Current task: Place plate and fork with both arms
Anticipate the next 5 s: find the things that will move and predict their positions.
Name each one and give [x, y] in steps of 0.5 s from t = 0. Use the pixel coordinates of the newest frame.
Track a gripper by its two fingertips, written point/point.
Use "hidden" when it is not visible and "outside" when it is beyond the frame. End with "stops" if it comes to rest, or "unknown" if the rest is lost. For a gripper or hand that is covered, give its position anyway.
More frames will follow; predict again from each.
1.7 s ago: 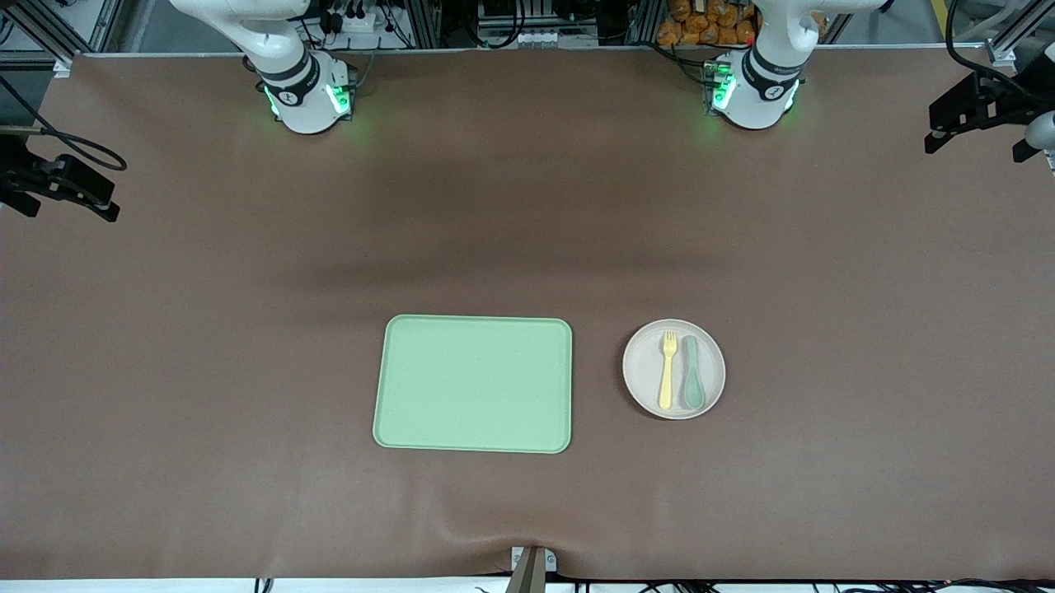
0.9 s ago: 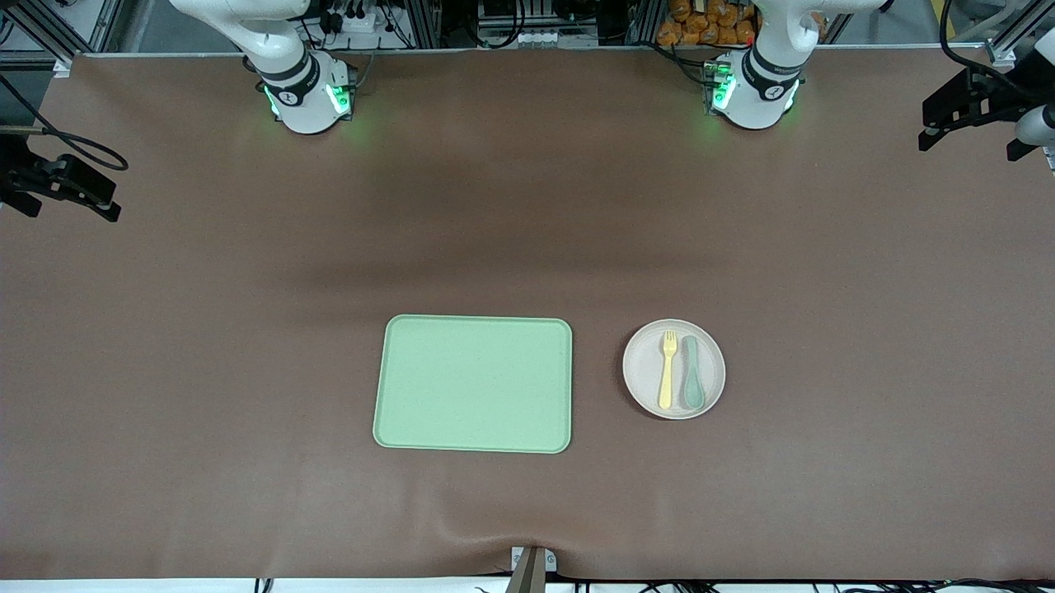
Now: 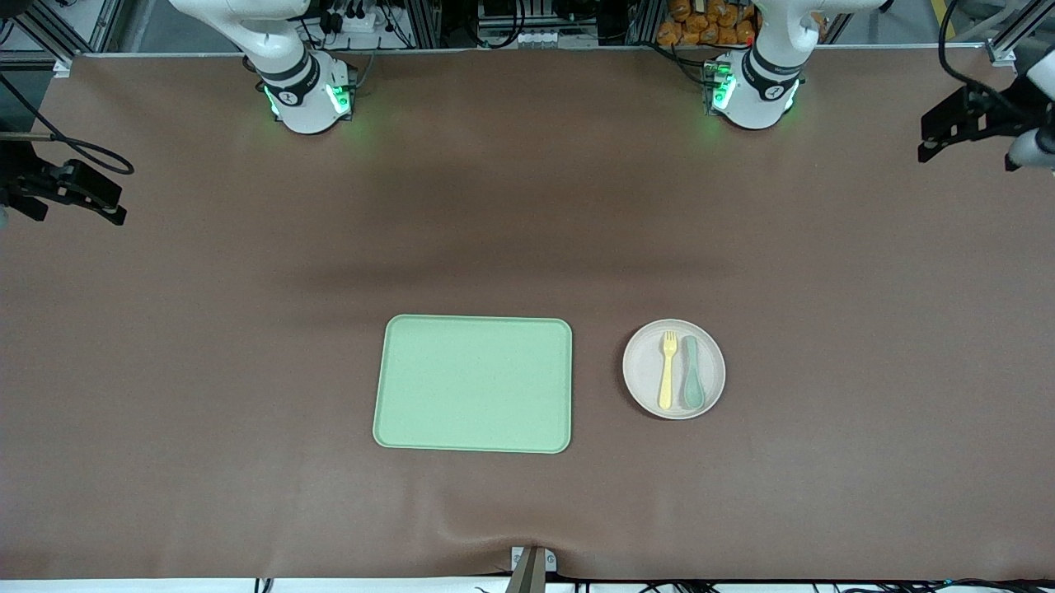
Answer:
robot's left gripper: [923, 156]/[1004, 163] [888, 232]/[959, 238] [858, 265]/[921, 272] [800, 317]/[854, 322] [776, 332]/[829, 336] [741, 362]/[791, 361] [741, 366]/[791, 363] [737, 360]/[787, 356] [733, 365]/[781, 360] [713, 376]/[756, 372] [708, 370]/[752, 367]

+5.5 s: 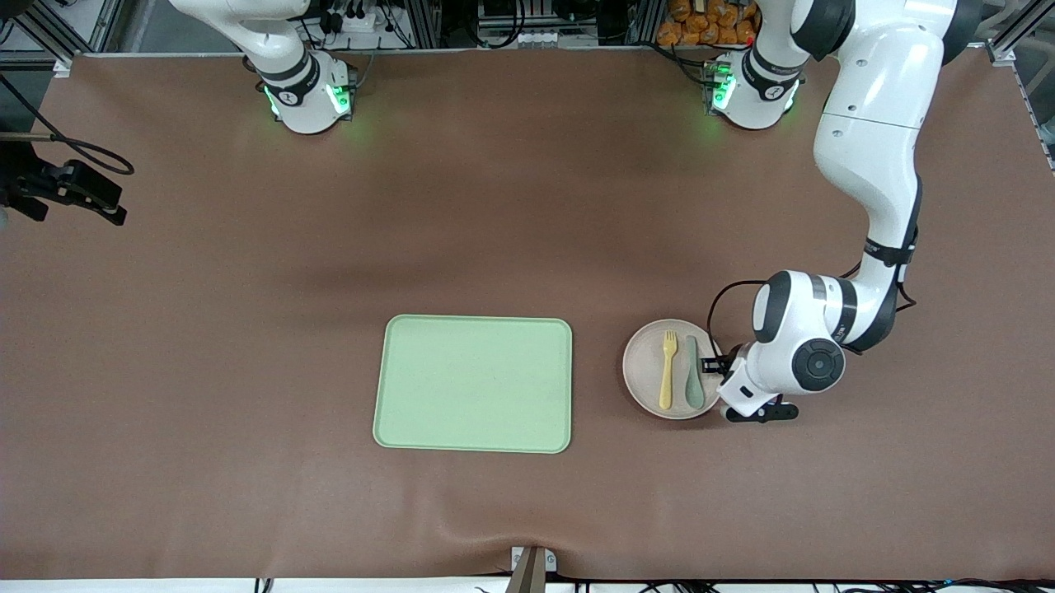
round beige plate: [674, 369] [675, 371] [678, 373] [638, 372] [558, 376] [508, 379] [493, 373] stops
yellow fork: [668, 369] [671, 371] [673, 373] [629, 372] [549, 376] [499, 379] [485, 373] stops
gray-green spoon: [692, 372] [695, 375] [699, 377] [660, 376] [581, 379] [529, 381] [513, 375] stops
robot's left gripper: [707, 365]/[736, 363] [716, 366]/[722, 366] [733, 371]/[736, 371] [699, 371]/[702, 371] [602, 368]/[605, 368] [546, 368]/[548, 368] [537, 366]/[540, 366] [529, 367]/[545, 367] [530, 375]/[577, 376] [701, 364]/[757, 357] [836, 288]/[903, 283]
robot's right gripper: [47, 215]/[120, 218] [46, 215]/[119, 218] [46, 215]/[119, 218] [47, 215]/[119, 218] [47, 215]/[119, 219] [47, 215]/[119, 219] [47, 215]/[119, 219] [47, 216]/[120, 220] [54, 229]/[126, 232] [118, 267]/[185, 265] [200, 318]/[260, 312]

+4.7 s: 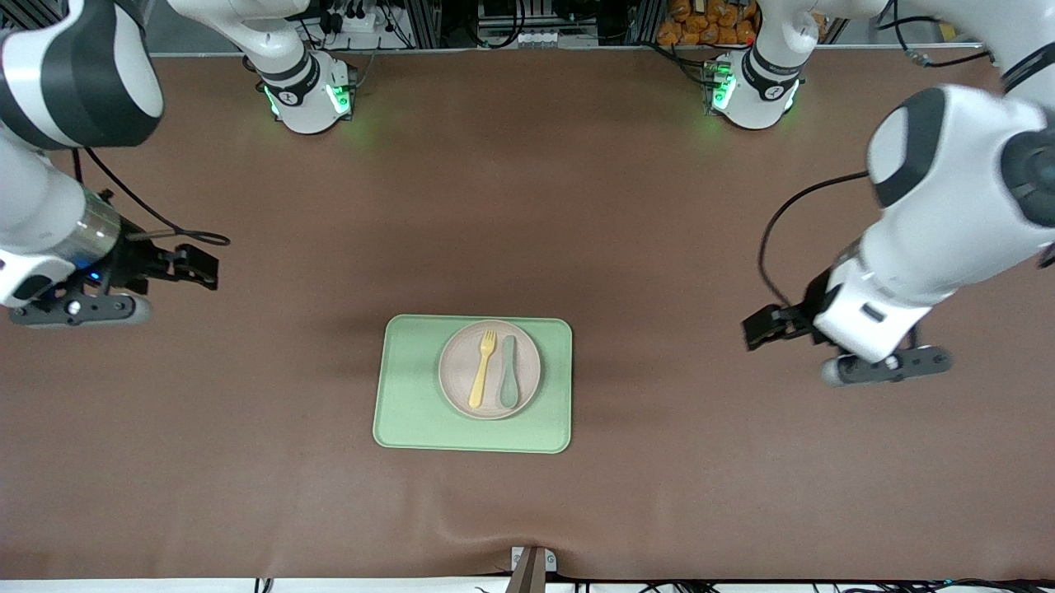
yellow fork: [481, 369] [481, 369] [481, 369] [481, 369] [481, 369] [481, 369] [481, 369] [480, 369] [467, 375] [431, 383] [414, 385]
robot's left gripper: [747, 346]/[807, 339] [878, 248]/[949, 244] [932, 180]/[1011, 184] [918, 173]/[995, 179] [920, 174]/[997, 180] [935, 176]/[1013, 180] stops
robot's right gripper: [147, 287]/[211, 283] [240, 336]/[299, 333] [370, 377]/[423, 377] [420, 380]/[459, 380] [447, 374]/[478, 377] [463, 365]/[489, 368] [469, 355]/[493, 358] [478, 353]/[491, 355] [472, 355]/[484, 357] [420, 372]/[433, 374] [408, 370]/[421, 371]

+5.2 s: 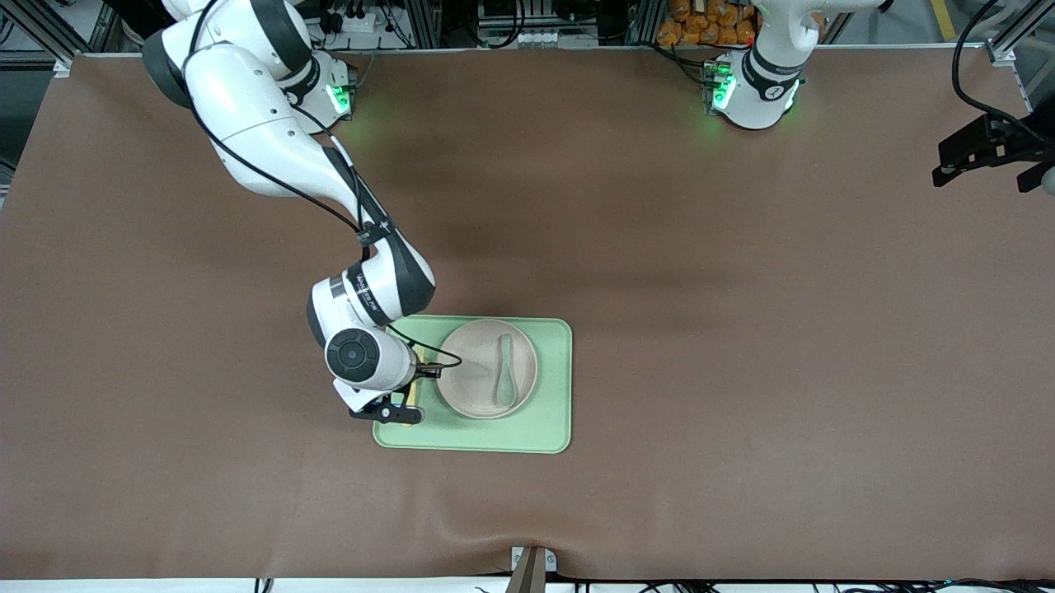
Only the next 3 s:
robot's right gripper: [409, 370]/[421, 371] [388, 372]/[420, 376] [305, 375]/[354, 386] [227, 343]/[283, 353] [120, 260]/[186, 267] [75, 216]/[144, 221] [61, 208]/[132, 213]

